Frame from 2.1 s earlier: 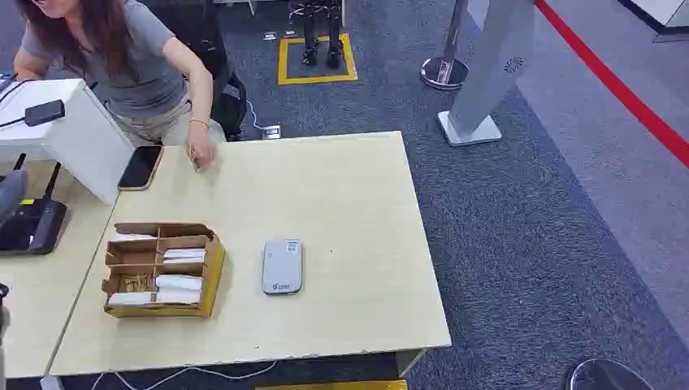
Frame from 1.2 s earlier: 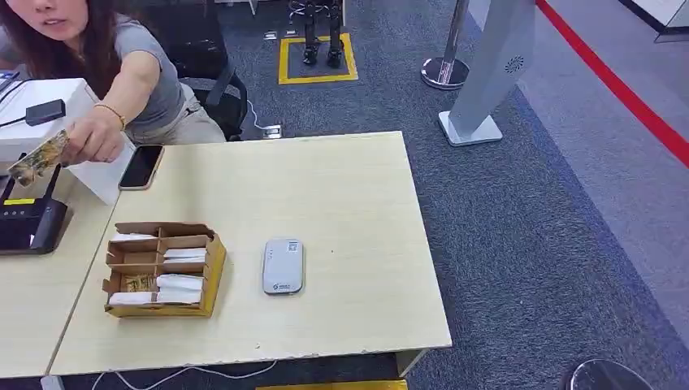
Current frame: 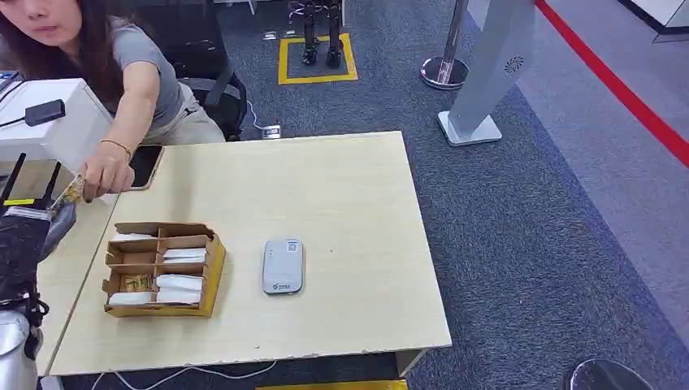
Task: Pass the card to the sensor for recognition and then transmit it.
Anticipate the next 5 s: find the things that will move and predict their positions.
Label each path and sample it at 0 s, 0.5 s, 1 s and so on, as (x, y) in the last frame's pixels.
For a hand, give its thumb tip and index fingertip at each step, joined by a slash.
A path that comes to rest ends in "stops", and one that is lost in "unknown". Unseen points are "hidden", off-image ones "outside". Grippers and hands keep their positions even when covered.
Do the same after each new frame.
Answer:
yellow printed card: (67, 197) (48, 194) (39, 198) (53, 195) (131, 183) (219, 173) hidden hidden hidden hidden hidden
left hand (robot): (70, 204)/(5, 192) (53, 200)/(34, 186) (44, 200)/(25, 194) (57, 198)/(42, 190) (134, 185)/(132, 174) (232, 176)/(240, 163) (257, 179)/(267, 167) (279, 199)/(290, 188) (296, 230)/(308, 219) (295, 245)/(308, 235) (287, 253)/(299, 242)
hand (human) on the right: (81, 178)/(87, 198) (68, 177)/(77, 198) (68, 179)/(78, 204) (150, 166)/(155, 176) (191, 168)/(195, 178) (191, 168)/(195, 178) (191, 168)/(195, 178) stops

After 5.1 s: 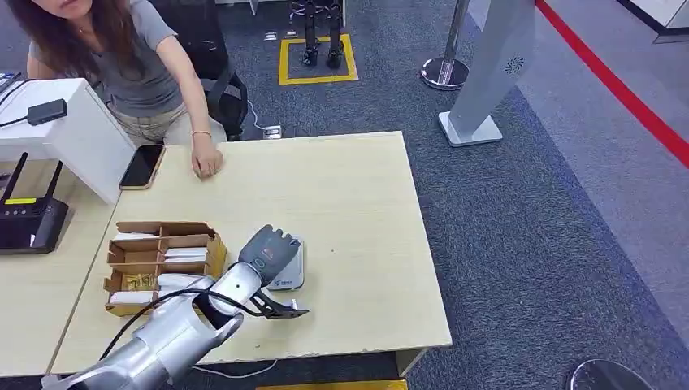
yellow printed card: hidden hidden hidden hidden hidden hidden (80, 126) (95, 123) (142, 144) (184, 167) (183, 169)
left hand (robot): (285, 254)/(297, 243) (285, 247)/(297, 237) (283, 205)/(295, 193) (220, 146)/(227, 132) (170, 124)/(172, 108) (129, 126)/(127, 109) (88, 128)/(82, 110) (93, 144)/(77, 86) (97, 154)/(80, 86) (96, 178)/(81, 111) (63, 270)/(51, 205)
hand (human) on the right: (194, 168)/(201, 178) (214, 155)/(210, 171) (225, 155)/(210, 169) (207, 116)/(195, 134) (176, 105)/(166, 122) (135, 112)/(127, 125) (94, 120)/(89, 128) (105, 117)/(103, 128) (149, 136)/(149, 148) (186, 163)/(193, 175) (181, 184)/(200, 199)

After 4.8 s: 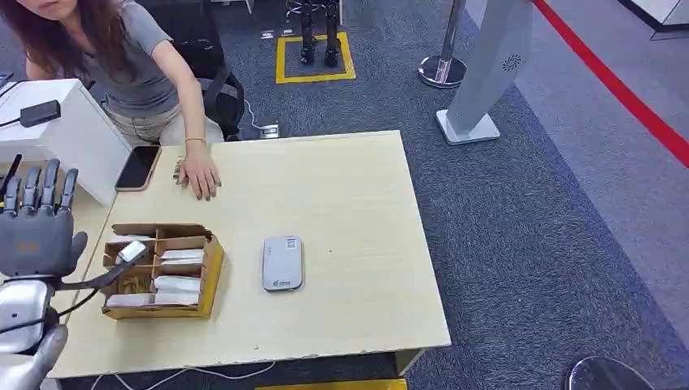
left hand (robot): (83, 233)/(73, 169) (33, 327)/(18, 258) (53, 338)/(41, 271) (92, 327)/(84, 264) (125, 318)/(121, 255) (139, 317)/(135, 259) (150, 317)/(147, 260) (157, 319)/(155, 260) (164, 321)/(163, 260) (169, 321)/(168, 260) (166, 308)/(166, 283)

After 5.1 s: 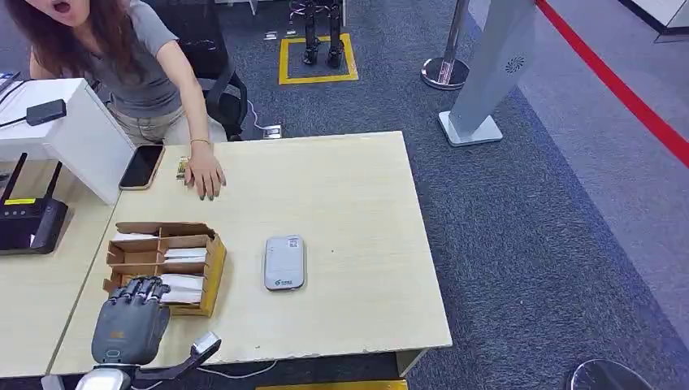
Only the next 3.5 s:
white paper sleeve: (179, 296) (175, 298) (178, 298) (155, 247) (131, 210) hidden hidden hidden
left hand (robot): (166, 306)/(166, 288) (168, 305)/(166, 293) (171, 305)/(169, 292) (159, 248)/(155, 237) (101, 126)/(94, 120) (58, 3)/(48, 0) (74, 6)/(66, 0) (83, 11)/(75, 0)
hand (human) on the right: (187, 184)/(202, 199) (187, 184)/(202, 199) (178, 186)/(196, 199) (167, 154)/(188, 173) (146, 109)/(150, 135) (121, 40)/(91, 73) (91, 4)/(74, 30) (77, 3)/(73, 21)

